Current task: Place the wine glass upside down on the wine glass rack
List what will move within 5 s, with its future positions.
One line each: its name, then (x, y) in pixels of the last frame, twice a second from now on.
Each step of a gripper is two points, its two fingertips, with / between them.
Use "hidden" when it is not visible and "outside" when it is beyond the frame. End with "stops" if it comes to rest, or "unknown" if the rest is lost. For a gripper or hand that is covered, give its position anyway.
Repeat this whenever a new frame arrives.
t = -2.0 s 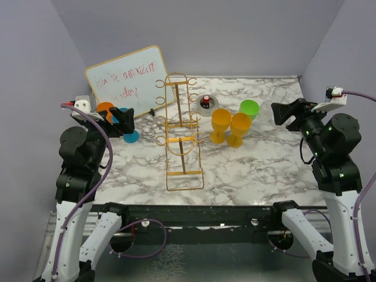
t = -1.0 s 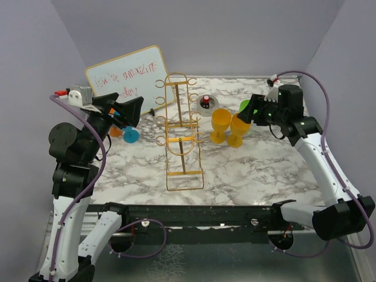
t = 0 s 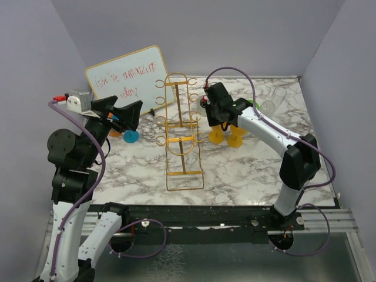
yellow wine glass: (219, 125) (223, 109) (238, 85) (235, 77) (231, 68) (228, 65) (227, 65) (226, 65) (208, 60) (180, 51) (151, 42)
robot's left gripper: (118, 95)/(141, 100) (115, 94)/(139, 100) (137, 89)/(155, 93) (170, 75)/(179, 75) (203, 60)/(211, 58) (210, 48)/(213, 46) (201, 52)/(206, 46) (210, 49)/(210, 48) (205, 51)/(206, 51) (180, 30)/(180, 30) (145, 17)/(145, 17)
robot's right gripper: (210, 122)/(211, 122) (216, 106)/(216, 106) (237, 87)/(238, 87) (244, 75)/(245, 75) (242, 74)/(242, 74) (237, 74)/(237, 73) (240, 73)/(240, 73) (238, 75)/(238, 75) (231, 80)/(231, 79) (229, 86)/(230, 80) (236, 90)/(238, 84)

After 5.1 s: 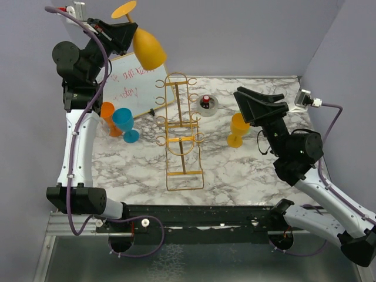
yellow wine glass: (143, 40) (129, 73) (139, 91) (147, 95) (152, 97) (157, 98) (160, 99) stops
robot's left gripper: (133, 22)/(134, 22) (123, 62)/(124, 62) (136, 78)/(137, 78) (149, 82)/(149, 83) (152, 86)/(152, 87) (157, 89)/(158, 90) (162, 89)/(162, 90) (161, 90)/(164, 93) (150, 89)/(160, 97) (126, 104)/(144, 104) (114, 111)/(136, 111)
robot's right gripper: (236, 92)/(239, 87) (239, 100)/(243, 96) (235, 106)/(241, 103) (233, 107)/(239, 105) (234, 107)/(240, 105) (235, 107)/(240, 105) (235, 107)/(241, 105) (234, 108)/(240, 106) (233, 111)/(240, 109) (232, 107)/(245, 110) (223, 123)/(240, 122)

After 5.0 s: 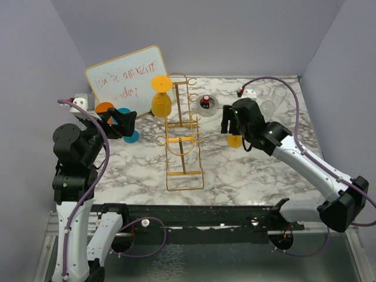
yellow wine glass: (239, 129) (239, 129) (238, 129) (246, 115) (260, 93) (273, 84) (270, 83) (268, 81) (266, 80) (265, 79) (247, 68)
robot's left gripper: (114, 111)/(136, 111) (120, 110)/(142, 115) (125, 110)/(147, 116) (138, 98)/(156, 106) (156, 76)/(162, 80) (197, 74)/(198, 70) (234, 78)/(239, 73) (243, 65)/(246, 61) (249, 62)/(249, 61) (249, 59)/(249, 59) (244, 56)/(244, 56)
robot's right gripper: (223, 123)/(239, 123) (222, 120)/(235, 119) (229, 122)/(229, 122) (239, 109)/(239, 109) (267, 95)/(267, 95) (286, 93)/(286, 93) (285, 96)/(285, 96) (283, 93)/(283, 92) (280, 94)/(280, 94) (277, 95)/(277, 95) (275, 102)/(279, 94)

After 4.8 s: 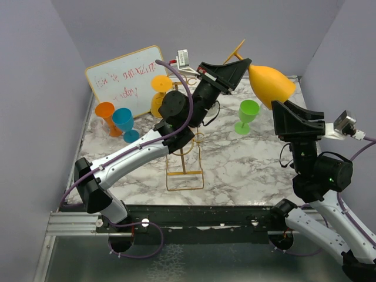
yellow wine glass: (263, 79) (223, 53) (168, 42) (125, 75) (131, 113) (136, 111) (142, 114) (148, 116) (152, 115) (155, 114) (157, 116)
robot's left gripper: (249, 59)/(249, 59) (221, 38)/(221, 38) (163, 24)/(163, 24) (118, 57)/(118, 57) (129, 97)/(129, 97) (141, 98)/(141, 98) (147, 101)/(147, 101) (153, 105)/(153, 105) (154, 103)/(154, 103) (159, 104)/(159, 104) (160, 105)/(160, 105)
robot's right gripper: (274, 99)/(276, 94) (275, 103)/(280, 95) (271, 103)/(276, 96) (268, 103)/(274, 97) (246, 98)/(257, 96) (227, 118)/(241, 119) (226, 120)/(239, 122) (224, 121)/(237, 124) stops

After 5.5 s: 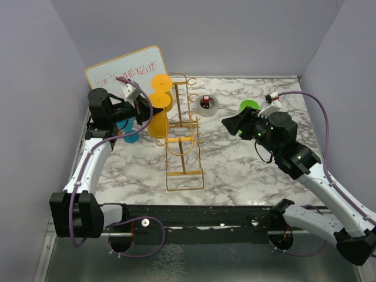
green wine glass: (247, 115) (247, 115) (247, 115) (247, 115) (247, 115) (247, 115) (246, 118) (242, 109) (245, 96) (248, 85) (250, 81)
robot's left gripper: (163, 107)/(163, 107) (160, 108)/(164, 115) (143, 103)/(157, 115) (112, 110)/(135, 111) (100, 99)/(125, 98) (110, 99)/(135, 102) (113, 99)/(138, 103) (134, 98)/(153, 110) (161, 90)/(169, 101) (187, 83)/(192, 85) (217, 83)/(222, 77)
robot's right gripper: (223, 120)/(235, 122) (226, 121)/(237, 123) (223, 121)/(236, 123) (225, 118)/(239, 120) (232, 103)/(249, 106) (233, 110)/(243, 111) (237, 110)/(237, 110) (239, 101)/(239, 101) (250, 92)/(250, 92) (259, 88)/(259, 88) (267, 89)/(267, 88)

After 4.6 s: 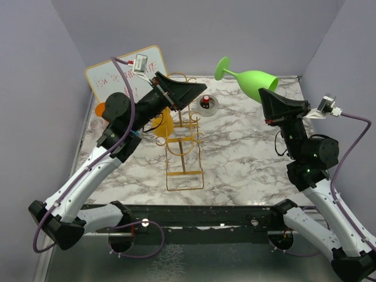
green wine glass: (249, 82) (250, 80) (246, 80) (247, 79) (239, 74) (226, 67) (200, 62) (161, 71) (136, 95) (132, 115) (133, 118)
robot's left gripper: (199, 85)/(204, 83) (217, 81)/(221, 75) (224, 72)/(228, 66) (229, 65)/(230, 64) (231, 62)/(231, 62) (225, 55)/(225, 55) (194, 41)/(194, 41) (157, 54)/(157, 54) (127, 78)/(127, 78) (130, 104)/(130, 104) (131, 102)/(131, 102)
robot's right gripper: (263, 87)/(263, 87) (266, 89)/(266, 89) (261, 92)/(261, 92) (261, 93)/(261, 93) (258, 98)/(259, 97) (256, 105)/(261, 95) (260, 107)/(266, 99) (258, 107)/(264, 101) (257, 107)/(264, 101) (249, 104)/(258, 100) (241, 103)/(251, 101)

